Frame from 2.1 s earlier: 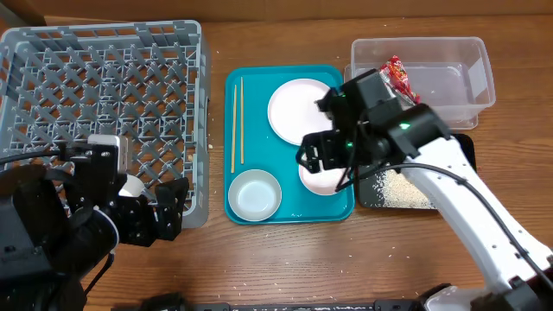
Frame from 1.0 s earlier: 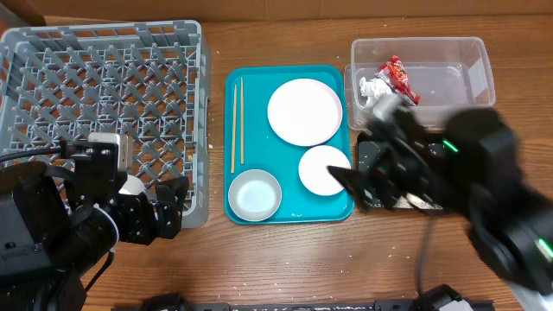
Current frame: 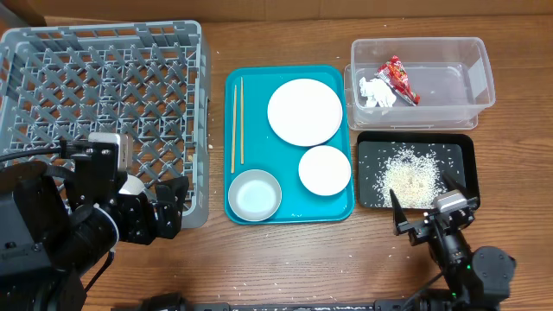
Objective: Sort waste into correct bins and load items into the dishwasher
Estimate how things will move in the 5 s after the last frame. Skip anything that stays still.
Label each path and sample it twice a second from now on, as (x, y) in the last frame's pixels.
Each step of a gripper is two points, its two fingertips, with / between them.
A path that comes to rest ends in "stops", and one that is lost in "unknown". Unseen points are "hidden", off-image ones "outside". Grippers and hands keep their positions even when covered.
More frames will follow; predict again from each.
small pink bowl: (325, 170) (325, 170) (325, 170) (325, 170) (325, 170) (325, 170) (254, 149) (182, 127) (128, 110) (141, 114) (161, 128)
robot's left gripper: (129, 177)/(186, 182) (129, 177)/(186, 182) (129, 177)/(186, 182) (132, 159)/(187, 163) (255, 138)/(295, 146) (290, 165)/(308, 164) (288, 165)/(288, 165) (127, 122)/(127, 122) (121, 116)/(121, 116) (139, 111)/(139, 112) (149, 131)/(156, 132)

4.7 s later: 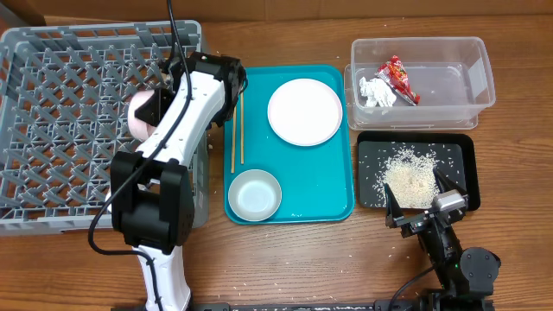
small pink bowl: (147, 116) (171, 136) (175, 141) (175, 141) hidden (175, 141) stops
pink plate: (305, 112) (305, 112) (305, 112) (307, 123) (284, 111) (186, 95) (145, 96) (122, 98) (97, 101) (93, 100) (83, 94)
robot's left gripper: (139, 117)/(140, 118) (161, 144)/(177, 144) (236, 96)/(278, 91) (262, 122)/(281, 119) (258, 116)/(259, 116) (147, 89)/(148, 89) (96, 82)/(96, 82) (86, 101)/(86, 101) (77, 101)/(77, 101) (78, 99)/(78, 99) (85, 96)/(85, 96)

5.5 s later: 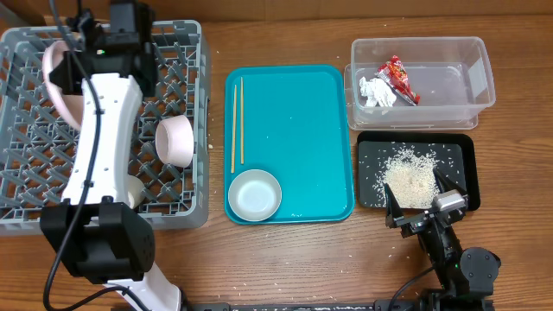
pink plate: (69, 86) (57, 98) (68, 119) (60, 127) (46, 132) stops
grey bowl: (255, 195) (255, 195) (255, 195) (255, 195) (255, 195) (255, 195) (257, 195) (213, 143) (133, 115) (123, 118) (123, 122)
robot's left gripper: (50, 81)/(50, 81) (37, 91)/(37, 91) (34, 94)/(44, 95) (53, 96)/(73, 98) (193, 111)/(218, 112) (227, 182)/(249, 179) (229, 201)/(235, 200) (185, 144)/(185, 144) (100, 119)/(101, 119) (117, 121)/(117, 121) (108, 125)/(108, 125)

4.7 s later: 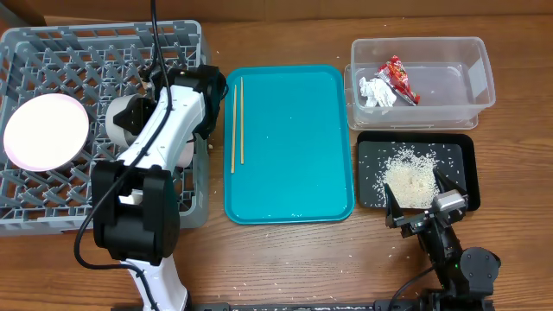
grey bowl: (126, 121) (120, 124) (148, 131) (152, 130) (152, 130) (152, 130) hidden (152, 130) stops
wooden chopstick: (242, 120) (242, 120) (242, 120) (242, 120) (242, 120) (247, 121) (190, 75) (126, 79) (127, 128) (130, 128) (132, 129)
robot's left gripper: (116, 122)/(116, 122) (112, 128)/(113, 128) (139, 145)/(160, 144) (221, 113)/(249, 108) (233, 133)/(253, 130) (250, 137)/(252, 137) (229, 118)/(229, 118) (119, 125)/(119, 125) (101, 134)/(118, 132) (178, 109)/(193, 109) (231, 124)/(243, 124)

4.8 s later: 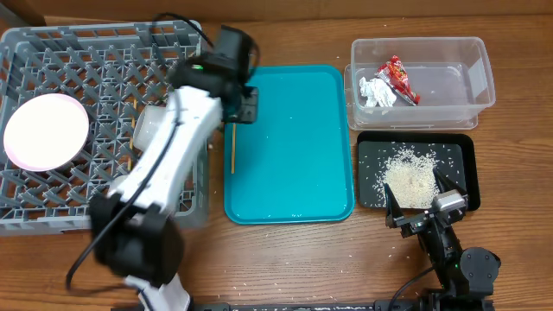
pink plate: (46, 132) (46, 132) (46, 132) (46, 132) (46, 132) (46, 132) (46, 132) (48, 134) (53, 136) (72, 131) (83, 114)
wooden chopstick: (234, 129) (234, 129) hidden hidden hidden (122, 125) stops
robot's left gripper: (228, 111)/(244, 111) (233, 132)/(243, 132) (243, 139)/(243, 139) (167, 104)/(167, 104) (97, 120)/(97, 120) (94, 129)/(118, 126) (22, 161)/(37, 140) (27, 182)/(32, 172) (32, 169)/(32, 168) (21, 151)/(21, 151) (58, 112)/(58, 112)

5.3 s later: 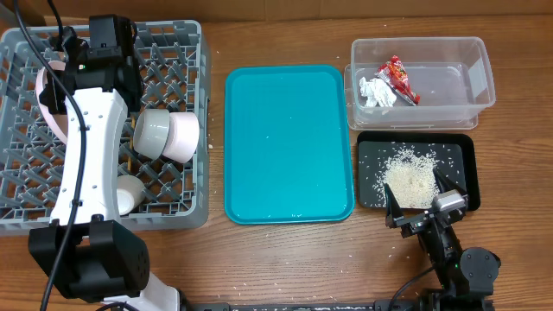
pink plate: (64, 105) (80, 102) (96, 115) (99, 118) stops
robot's left gripper: (42, 102)/(42, 102) (55, 97)/(55, 97) (73, 102)/(73, 102) (111, 101)/(159, 108) (133, 131)/(196, 136) (134, 181)/(196, 192) (149, 142)/(210, 162) (181, 180)/(227, 195) (190, 181)/(233, 193) stops

